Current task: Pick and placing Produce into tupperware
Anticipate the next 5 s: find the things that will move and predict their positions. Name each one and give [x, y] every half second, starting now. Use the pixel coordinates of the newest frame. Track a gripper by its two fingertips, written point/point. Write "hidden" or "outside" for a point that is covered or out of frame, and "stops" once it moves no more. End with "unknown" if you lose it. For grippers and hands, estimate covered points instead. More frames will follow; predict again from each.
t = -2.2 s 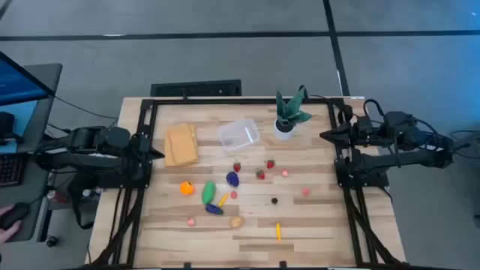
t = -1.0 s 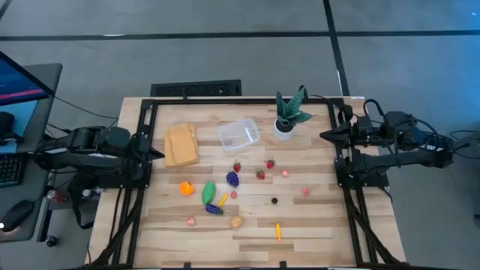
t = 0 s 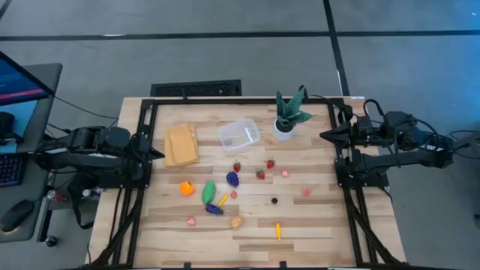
robot's left gripper: [165, 157]/[165, 157] [165, 157]/[165, 157] [166, 153]/[166, 153] [178, 129]/[178, 129] [202, 154]/[202, 154] [212, 162]/[212, 162] [211, 157]/[211, 157] [211, 155]/[211, 155] [212, 150]/[212, 150] [212, 154]/[212, 154] [209, 178]/[209, 178]
robot's right gripper: [319, 136]/[319, 136] [319, 136]/[319, 136] [319, 136]/[319, 136] [319, 136]/[319, 136] [319, 135]/[319, 135] [320, 132]/[320, 132] [310, 129]/[310, 129] [291, 135]/[291, 135] [284, 135]/[284, 135] [282, 141]/[282, 141] [284, 149]/[284, 149]

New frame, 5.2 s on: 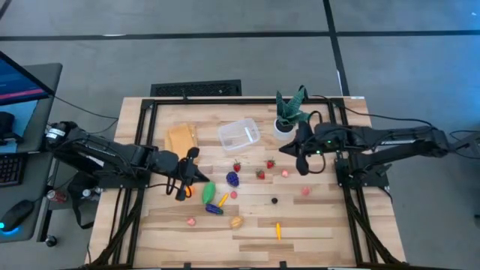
robot's left gripper: [210, 181]/[210, 181] [210, 178]/[210, 178] [208, 178]/[208, 178] [196, 180]/[196, 180] [195, 175]/[195, 175] [208, 168]/[208, 168] [205, 167]/[205, 167] [203, 164]/[203, 164] stops
robot's right gripper: [279, 150]/[279, 150] [271, 155]/[271, 155] [281, 170]/[281, 170] [302, 144]/[302, 144] [296, 145]/[296, 145] [292, 154]/[292, 151] [294, 167]/[295, 157] [292, 171]/[296, 163] [289, 179]/[294, 172] [286, 179]/[291, 171] [291, 179]/[297, 172]

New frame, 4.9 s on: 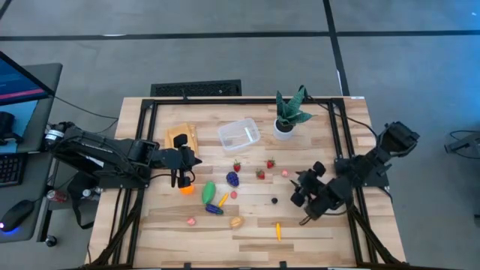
small pink peach: [285, 173] [285, 173] [285, 173] [285, 173] [285, 173] [282, 174] [271, 171] [256, 155] [241, 144] [234, 136] [233, 134]
robot's right gripper: [290, 180]/[295, 173] [289, 179]/[294, 172] [285, 178]/[290, 171] [284, 177]/[289, 171] [283, 175]/[286, 170] [282, 175]/[284, 172] [271, 175]/[273, 171] [253, 155]/[254, 151] [239, 146]/[241, 142] [231, 136]/[233, 132] [231, 135]/[233, 131]

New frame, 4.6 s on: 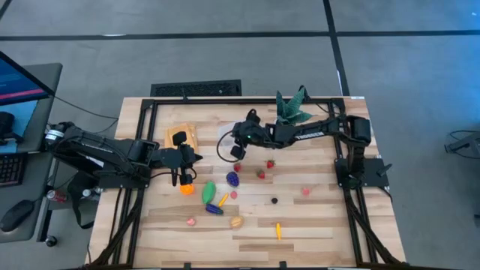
small pink peach: [233, 133] [233, 134] [231, 141] stops
robot's left gripper: [203, 158]/[203, 158] [203, 158]/[203, 158] [203, 158]/[203, 158] [201, 166]/[201, 166] [191, 177]/[191, 177] [187, 183]/[187, 183] [185, 177]/[186, 185] [184, 179]/[187, 189] [184, 175]/[189, 189] [183, 176]/[186, 190] [186, 179]/[190, 193]
robot's right gripper: [231, 135]/[233, 132] [231, 135]/[233, 131] [230, 138]/[234, 129] [229, 158]/[230, 147] [246, 186]/[244, 175] [277, 212]/[274, 200] [300, 211]/[301, 199] [306, 211]/[308, 198] stops

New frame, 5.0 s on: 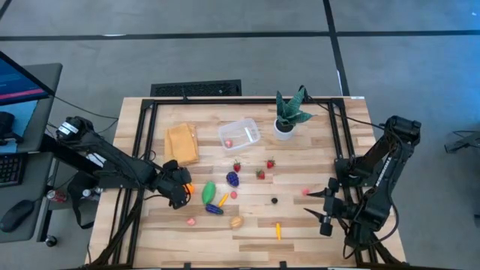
orange toy fruit: [187, 188] [187, 188] [187, 188] [187, 188] [187, 188] [187, 188] [187, 188] [188, 188] [189, 187] [191, 186] [196, 180]
robot's left gripper: [186, 179]/[190, 193] [187, 181]/[190, 194] [189, 181]/[191, 194] [188, 181]/[190, 195] [189, 182]/[191, 196] [189, 181]/[192, 195] [189, 182]/[192, 194] [190, 182]/[192, 193] [191, 181]/[193, 193] [194, 180]/[196, 192] [199, 175]/[201, 187]

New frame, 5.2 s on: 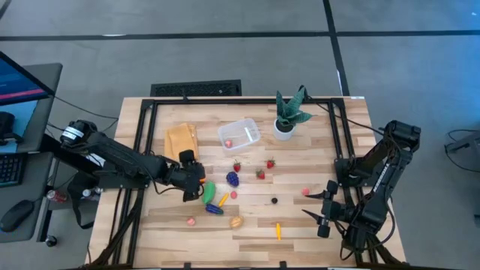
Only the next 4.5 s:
orange toy fruit: [199, 178] [211, 156] [218, 137] [223, 128] [226, 127] [227, 128] [228, 129] [229, 130] [228, 133] [228, 136]
robot's left gripper: [203, 168]/[204, 181] [215, 147]/[217, 160] [224, 128]/[226, 141] [225, 119]/[227, 131] [233, 123]/[234, 134] stops

